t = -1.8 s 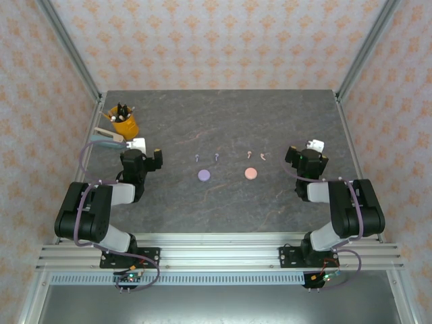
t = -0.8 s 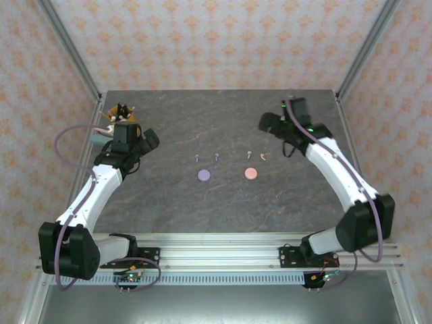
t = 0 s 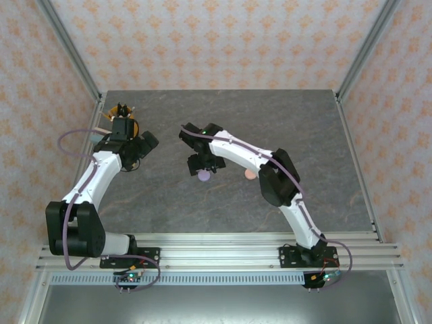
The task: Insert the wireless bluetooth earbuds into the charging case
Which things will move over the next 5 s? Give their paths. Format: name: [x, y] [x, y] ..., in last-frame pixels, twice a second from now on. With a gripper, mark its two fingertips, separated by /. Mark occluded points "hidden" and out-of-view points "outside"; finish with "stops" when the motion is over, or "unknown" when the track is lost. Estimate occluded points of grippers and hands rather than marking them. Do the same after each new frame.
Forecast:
purple charging case: [204, 176] [204, 176] [204, 176] [204, 176] [205, 176] [206, 173] [206, 162] [205, 162] [203, 161] [197, 161] [193, 161]
purple earbud: hidden hidden hidden hidden hidden hidden [197, 158] [197, 158] hidden hidden [182, 138]
robot's left gripper: [135, 160]/[152, 143] [134, 161]/[152, 144] [135, 161]/[152, 145] [135, 162]/[152, 145] [138, 165]/[155, 148] [151, 180]/[165, 163] [174, 177]/[188, 166] [188, 173]/[199, 167] [194, 167]/[202, 162] [187, 156]/[198, 151] [166, 151]/[180, 141]
robot's right gripper: [198, 173]/[216, 167] [196, 176]/[214, 171] [197, 178]/[212, 173] [198, 177]/[211, 173] [201, 178]/[212, 175] [203, 171]/[213, 172] [203, 158]/[211, 162] [202, 157]/[209, 163] [201, 157]/[208, 164] [203, 155]/[212, 164] [199, 149]/[212, 157]

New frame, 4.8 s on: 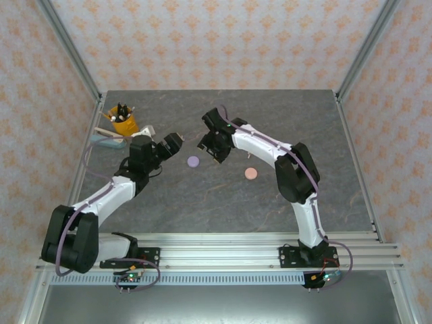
purple charging case: [193, 161] [193, 161] [194, 162] [197, 165] [202, 171] [202, 171] [203, 173] stops
robot's left gripper: [165, 147]/[179, 138] [176, 149]/[189, 139] [194, 150]/[208, 142] [197, 159]/[212, 152] [187, 165]/[203, 158] [198, 155]/[215, 148] [200, 162]/[216, 156] [201, 173]/[218, 167] [174, 158]/[192, 148] [154, 159]/[171, 144] [156, 163]/[172, 148]
robot's right gripper: [202, 150]/[214, 158] [208, 159]/[222, 166] [220, 164]/[235, 171] [222, 165]/[238, 172] [222, 165]/[237, 172] [226, 173]/[242, 179] [227, 173]/[243, 179] [227, 173]/[243, 179] [212, 164]/[229, 172] [198, 169]/[214, 179] [198, 172]/[212, 181]

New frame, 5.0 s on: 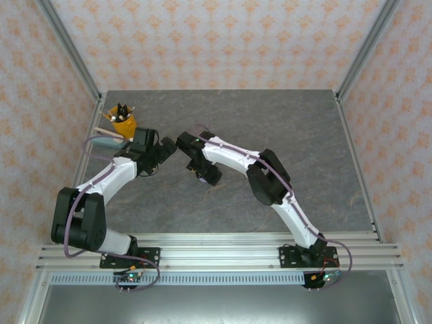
purple charging case: [205, 176] [207, 178] [214, 181] [214, 181] [214, 181] [214, 181] [213, 181] [214, 182] [217, 183] stops
robot's right gripper: [198, 172]/[212, 182] [202, 178]/[214, 182] [208, 180]/[225, 181] [210, 170]/[226, 180] [207, 168]/[221, 179] [207, 172]/[220, 183] [207, 177]/[220, 186] [210, 182]/[221, 184] [213, 185]/[223, 183] [209, 182]/[227, 179] [212, 165]/[231, 169]

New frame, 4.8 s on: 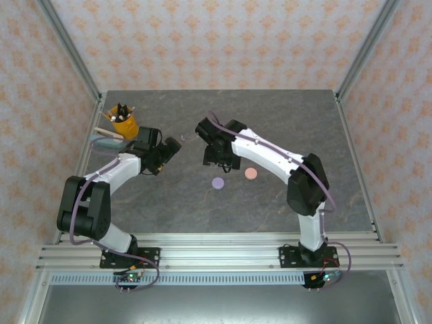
purple charging case: [218, 183] [218, 183] [218, 183] [218, 183] [217, 183] [216, 183] [216, 183] [214, 180] [211, 172] [208, 171] [206, 170]
robot's left gripper: [163, 165]/[177, 149] [163, 162]/[178, 146] [164, 163]/[178, 147] [164, 163]/[179, 147] [164, 163]/[179, 147] [164, 163]/[179, 147] [163, 166]/[178, 150] [165, 177]/[179, 162] [177, 178]/[191, 169] [188, 176]/[199, 171] [195, 174]/[203, 170]
robot's right gripper: [212, 163]/[231, 165] [211, 174]/[229, 178] [210, 181]/[229, 184] [209, 182]/[227, 184] [210, 182]/[225, 184] [210, 183]/[224, 184] [212, 182]/[223, 184] [211, 177]/[221, 181] [208, 168]/[216, 174] [204, 166]/[212, 173] [202, 166]/[209, 173]

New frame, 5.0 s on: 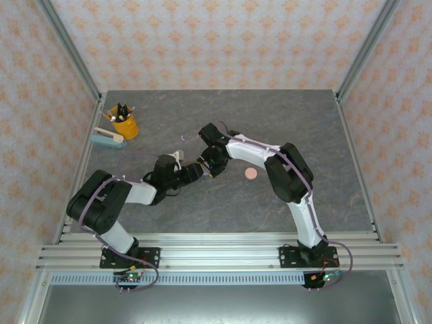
purple charging case: [206, 170] [205, 170] [205, 169] [204, 169] [203, 168] [203, 167] [203, 165] [203, 163] [203, 161] [203, 158] [203, 156]
robot's left gripper: [195, 174]/[203, 170] [198, 172]/[205, 168] [200, 171]/[205, 168] [200, 171]/[207, 167] [198, 170]/[205, 166] [198, 169]/[204, 166] [199, 168]/[203, 167] [200, 167]/[202, 165] [201, 161]/[204, 160] stops
robot's right gripper: [202, 166]/[209, 173] [200, 165]/[207, 173] [201, 165]/[207, 173] [201, 165]/[207, 173] [199, 164]/[205, 172] [198, 164]/[204, 172] [198, 163]/[204, 171] [197, 159]/[205, 173] [220, 142]/[231, 156] [212, 153]/[224, 160] [207, 158]/[217, 163]

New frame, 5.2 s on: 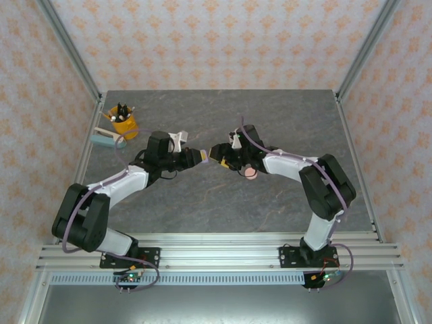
purple charging case: [203, 156] [204, 153] [205, 152] [206, 152] [207, 151] [208, 151] [208, 151] [209, 152] [210, 153] stops
robot's left gripper: [201, 158]/[204, 157] [202, 155]/[204, 154] [205, 152]/[207, 151] [206, 153]/[208, 152] [206, 154]/[208, 153] [207, 154]/[209, 153] [207, 153]/[209, 152] [208, 153]/[210, 152] [210, 156]/[212, 155] [211, 154]/[213, 153] [215, 152]/[216, 151]
robot's right gripper: [210, 156]/[219, 162] [215, 158]/[223, 164] [213, 155]/[219, 159] [212, 153]/[216, 156] [212, 153]/[215, 155] [213, 153]/[215, 155] [214, 152]/[216, 154] [214, 153]/[217, 155] [216, 157]/[219, 159] [215, 154]/[218, 156] [221, 152]/[224, 155]

